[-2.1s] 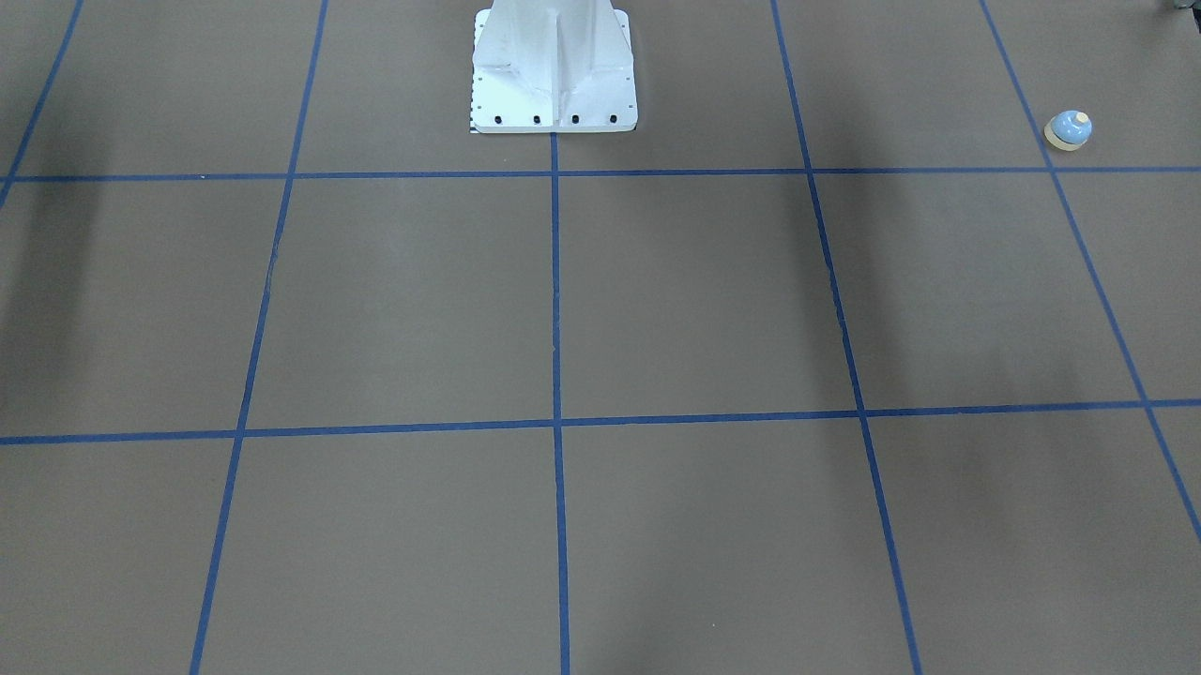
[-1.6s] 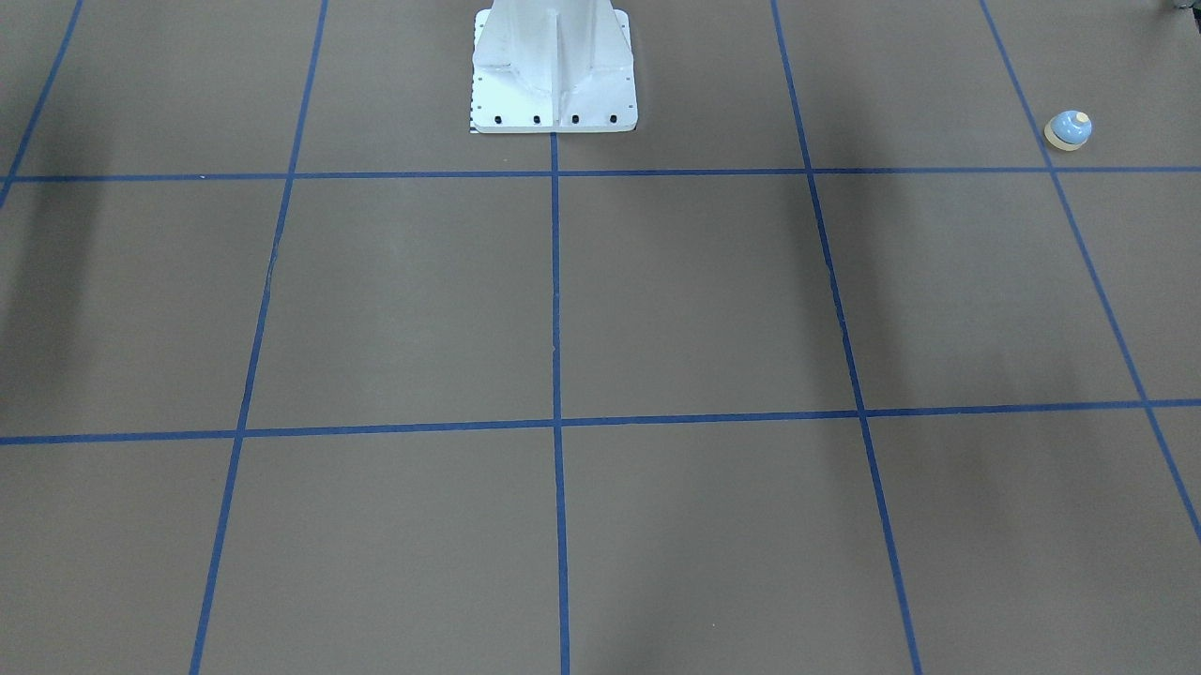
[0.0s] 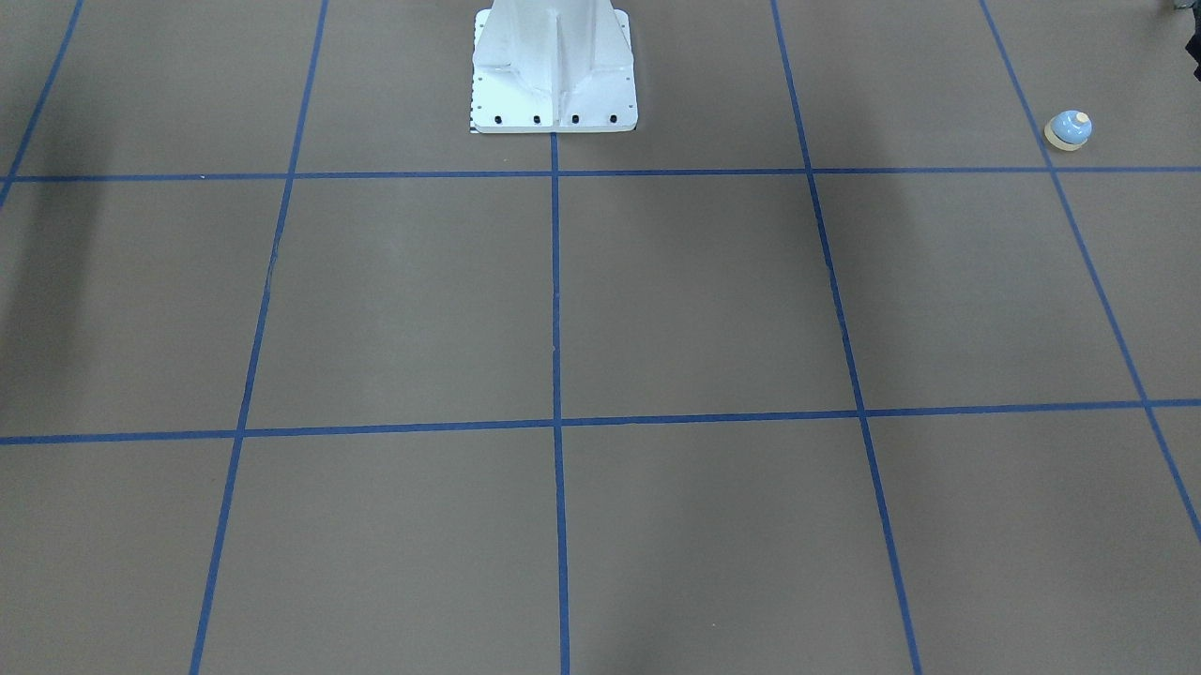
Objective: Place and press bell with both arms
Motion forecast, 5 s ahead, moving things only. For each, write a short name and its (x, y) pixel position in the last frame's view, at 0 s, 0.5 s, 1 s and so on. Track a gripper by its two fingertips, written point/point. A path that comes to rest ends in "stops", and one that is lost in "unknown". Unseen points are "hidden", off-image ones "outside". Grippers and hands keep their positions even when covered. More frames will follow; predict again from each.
light blue bell: (1068, 129) (1068, 129) (1068, 129) (1068, 129) (1068, 129) (1068, 129) (1068, 129) (1068, 129) (1072, 126) (1081, 119) (1095, 142)
robot's left gripper: outside outside/(1143, 85) (1103, 46)/(1061, 108) (1063, 43)/(1052, 105) (1063, 68)/(1070, 123) (1065, 86)/(1078, 135) (1065, 95)/(1080, 142) (1070, 102)/(1086, 147) (1065, 107)/(1083, 150) (1072, 110)/(1085, 141) (1122, 68)/(1135, 102)

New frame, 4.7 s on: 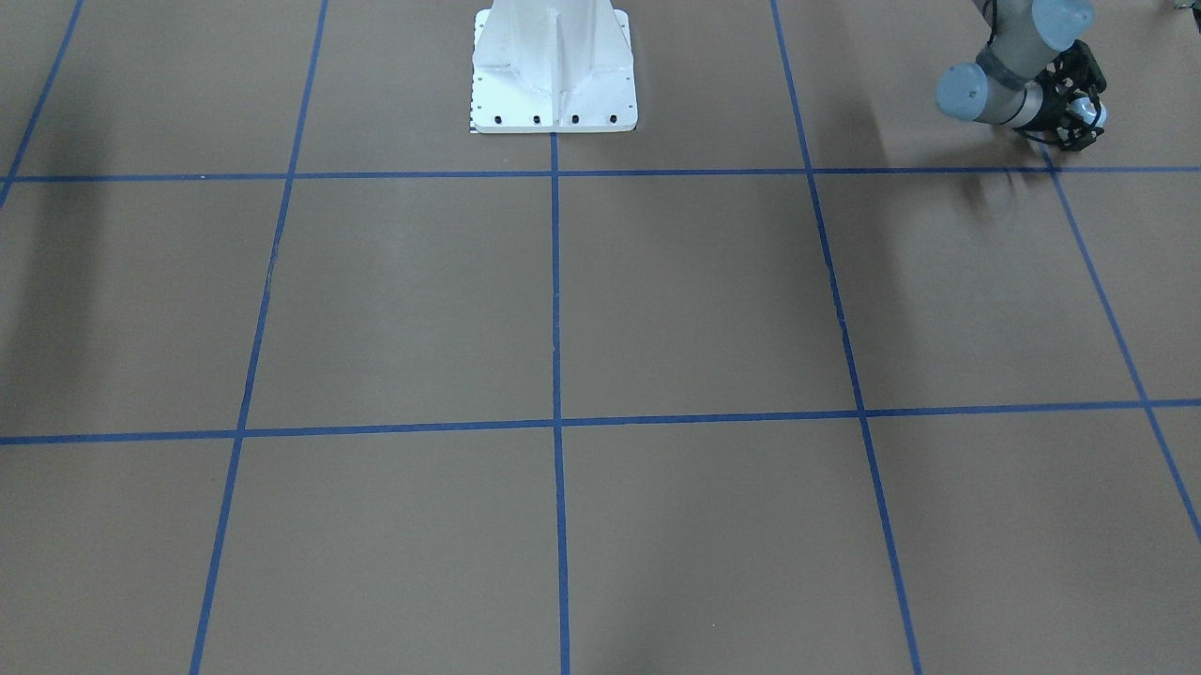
light blue bell: (1085, 116) (1099, 154) (1114, 191) (1128, 229) (984, 273) (821, 319) (662, 362) (613, 374) (584, 386) (555, 399) (554, 399)
robot's left gripper: (1083, 103)/(1097, 133) (1134, 53)/(1143, 89) (1145, 82)/(1143, 124) (1149, 205)/(1126, 250) (999, 304)/(959, 341) (822, 373)/(771, 386) (686, 375)/(635, 371) (606, 388)/(557, 381) (572, 407)/(523, 401) stops

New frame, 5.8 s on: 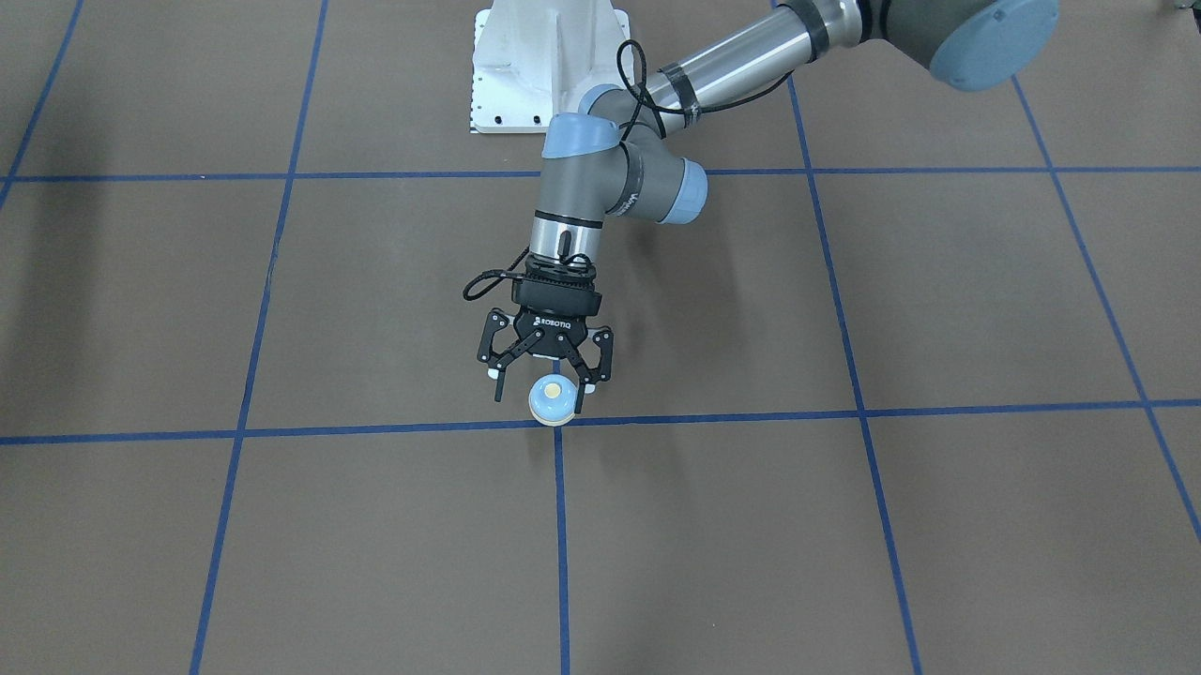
robot's left gripper: (573, 412)/(502, 400) (656, 474)/(577, 459) (869, 490)/(790, 472) (1050, 422)/(970, 402) (1142, 368)/(1063, 351) (1190, 325)/(1113, 311) outside/(1141, 286) stops
robot's right gripper: outside outside (37, 286)/outside (308, 327)/(225, 340) (504, 354)/(426, 355) (565, 385)/(521, 384) (561, 387)/(550, 387) (561, 394)/(561, 394) stops

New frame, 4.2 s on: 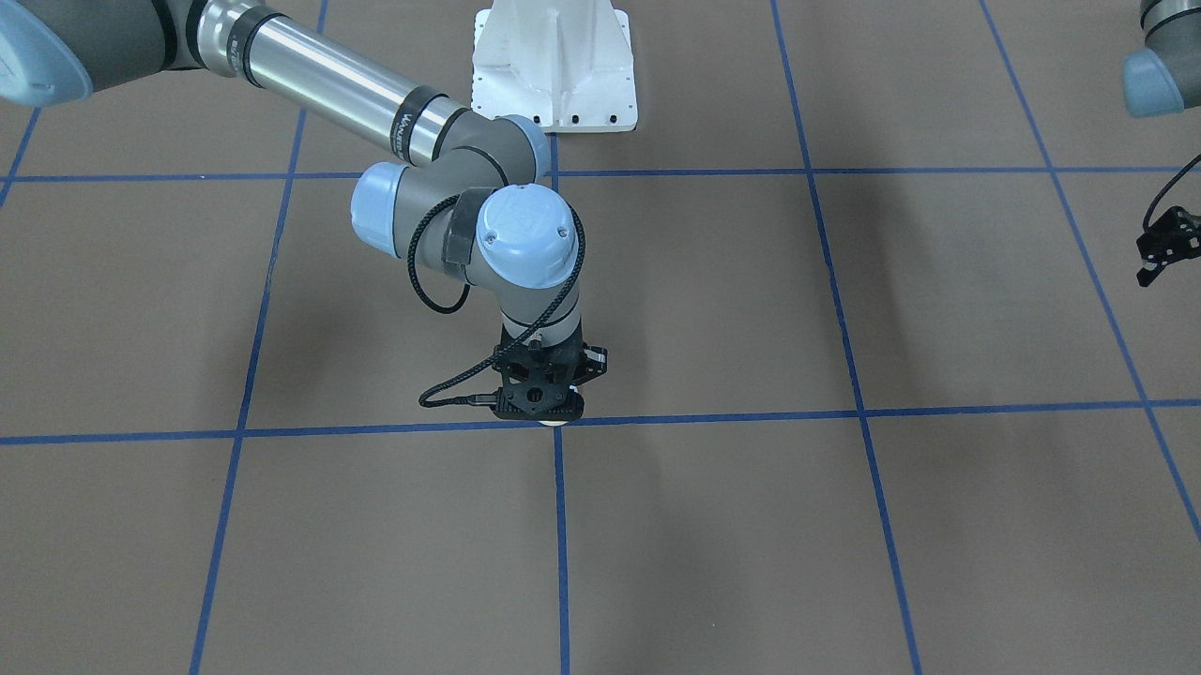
robot's left gripper: outside/(1144, 284) outside/(1144, 284) outside/(1144, 285) outside/(1144, 285) outside/(1145, 284) outside/(1162, 272) outside outside stops
robot's right gripper: (560, 392)/(560, 392) (557, 394)/(557, 394) (556, 393)/(556, 393) (561, 393)/(561, 393) (539, 379)/(538, 379) (396, 339)/(350, 340) (172, 301)/(81, 317) outside outside outside outside

